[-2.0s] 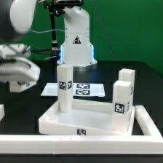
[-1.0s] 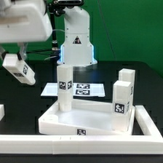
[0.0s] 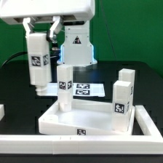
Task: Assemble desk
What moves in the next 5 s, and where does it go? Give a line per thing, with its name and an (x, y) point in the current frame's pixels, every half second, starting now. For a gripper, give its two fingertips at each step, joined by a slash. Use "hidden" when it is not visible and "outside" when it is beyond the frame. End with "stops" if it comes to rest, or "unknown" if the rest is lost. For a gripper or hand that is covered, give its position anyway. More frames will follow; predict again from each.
white desk leg: (39, 62) (43, 73) (47, 83) (50, 90) (51, 93) (50, 95) (51, 96) stops
gripper: (35, 41)/(48, 41) (32, 49)/(45, 49) (44, 64)/(56, 65) (45, 69)/(57, 70) (47, 73)/(59, 74) (46, 75)/(59, 76) (43, 75)/(62, 77) (38, 74)/(66, 78) (38, 74)/(66, 78) (36, 67)/(65, 68) (33, 69)/(61, 69)

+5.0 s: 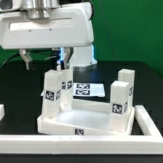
white desk leg: (52, 97) (52, 97) (50, 96) (52, 96) (54, 99) (57, 102) (59, 103) stops
white desk top with attached legs: (89, 118) (89, 118) (89, 118) (91, 119) (93, 120) (95, 121) (96, 122) (96, 122) (96, 122) (97, 123) (97, 123)
gripper: (33, 69)/(61, 69) (34, 78)/(61, 79) (41, 80)/(57, 81) (45, 80)/(54, 81) (49, 81)/(51, 83) (57, 84)/(51, 85) (60, 83)/(49, 87) (58, 82)/(63, 85) (51, 86)/(71, 87) (54, 88)/(67, 90) (57, 88)/(62, 90)

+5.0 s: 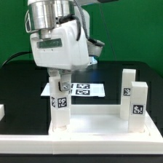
white desk leg: (60, 103) (59, 104) (59, 104) (59, 104) (60, 104) (61, 105) (61, 106) (61, 107) stops
gripper: (57, 88)/(62, 90) (61, 89)/(59, 91) (58, 88)/(66, 92) (55, 91)/(74, 93) (52, 93)/(79, 93) (58, 93)/(69, 94) (60, 94)/(65, 97) (62, 94)/(63, 99) (52, 94)/(72, 98) (48, 94)/(79, 95) (53, 94)/(70, 95)

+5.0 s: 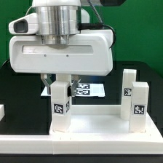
gripper: (53, 94)/(70, 95) (56, 93)/(65, 96) (63, 93)/(61, 98) (57, 91)/(71, 98) (51, 92)/(75, 97) (40, 94)/(70, 96) (50, 94)/(61, 96) (53, 93)/(57, 97) (61, 94)/(56, 99) (60, 91)/(63, 101) (54, 93)/(70, 100)

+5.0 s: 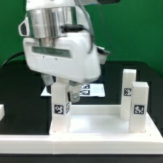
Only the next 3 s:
gripper: (54, 93)/(70, 100) (49, 97)/(77, 101) (57, 98)/(67, 101) (62, 97)/(62, 102) (64, 97)/(58, 102) (66, 95)/(56, 103) (71, 69)/(59, 75)

